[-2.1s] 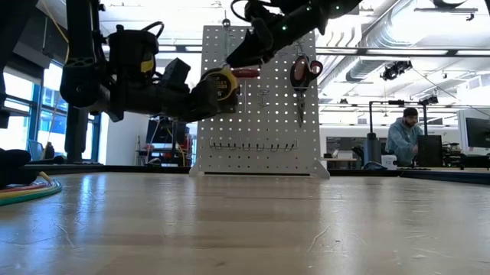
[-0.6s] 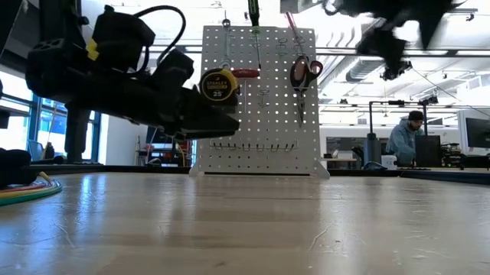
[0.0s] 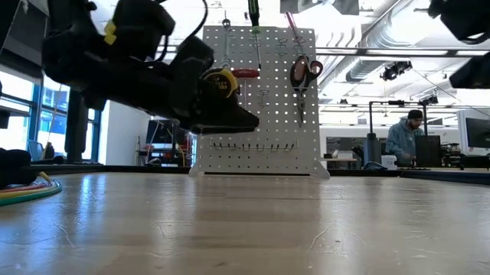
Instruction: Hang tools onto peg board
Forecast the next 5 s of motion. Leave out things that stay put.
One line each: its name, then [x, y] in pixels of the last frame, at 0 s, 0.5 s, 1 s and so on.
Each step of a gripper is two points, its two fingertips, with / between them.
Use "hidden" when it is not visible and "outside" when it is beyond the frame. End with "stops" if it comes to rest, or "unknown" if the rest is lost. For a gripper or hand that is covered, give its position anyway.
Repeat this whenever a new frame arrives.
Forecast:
black-framed safety glasses: hidden hidden hidden hidden [457, 145] [394, 113] [330, 80] [279, 47] [280, 16] [289, 15] [290, 24]
robot's left gripper: [252, 128]/[256, 124] [275, 113]/[280, 109] [277, 112]/[283, 107] [277, 112]/[282, 107] [269, 131]/[274, 130] [250, 159]/[253, 162] [230, 169]/[231, 173] [228, 170]/[228, 174] [230, 167]/[231, 171] [233, 160]/[236, 163] [236, 155]/[239, 156]
robot's right gripper: outside outside outside outside outside [367, 146]/[367, 145] [280, 104]/[280, 104] [270, 58]/[270, 58] [272, 23]/[272, 23] [283, 24]/[283, 24] [283, 33]/[283, 33]

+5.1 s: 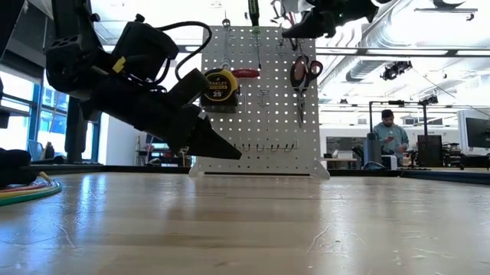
black-framed safety glasses: [289, 26] [287, 33] [284, 40] [287, 46] [286, 48] stops
robot's left gripper: [236, 155]/[239, 156] [236, 155]/[239, 156] [235, 156]/[239, 157] [235, 157]/[239, 157] [235, 156]/[239, 157] [233, 161]/[237, 161] [234, 146]/[236, 147] [205, 83]/[207, 82] [168, 54]/[166, 49] [140, 81]/[135, 74] [143, 97]/[140, 94]
robot's right gripper: [283, 35]/[283, 35] [285, 40]/[285, 40] [279, 49]/[279, 49] [282, 52]/[282, 53] [287, 54]/[287, 55] [288, 53]/[287, 56] [299, 26]/[297, 29] [310, 3]/[307, 7] [335, 0]/[328, 8] [359, 7]/[350, 18] outside/[351, 10]

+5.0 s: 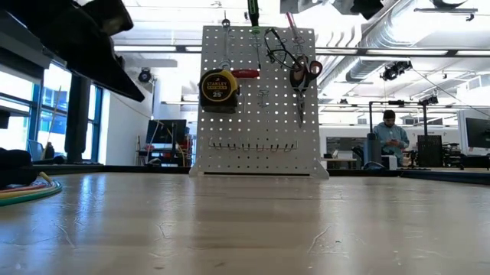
robot's left gripper: [143, 97]/[140, 94] [179, 96]/[178, 94] [185, 118]/[188, 115] [191, 144]/[198, 143] [204, 145]/[211, 150] [210, 151]/[215, 157] [182, 113]/[184, 113] [171, 111]/[175, 109] [157, 107]/[160, 103] [137, 97]/[139, 92] [135, 89]/[135, 84]
robot's right gripper: outside/[351, 10] [353, 43]/[342, 55] [336, 86]/[324, 92] [320, 89]/[313, 93] [297, 141]/[295, 145] [285, 134]/[284, 140] [298, 88]/[296, 95] [360, 74]/[358, 80] [374, 78]/[372, 83] stops

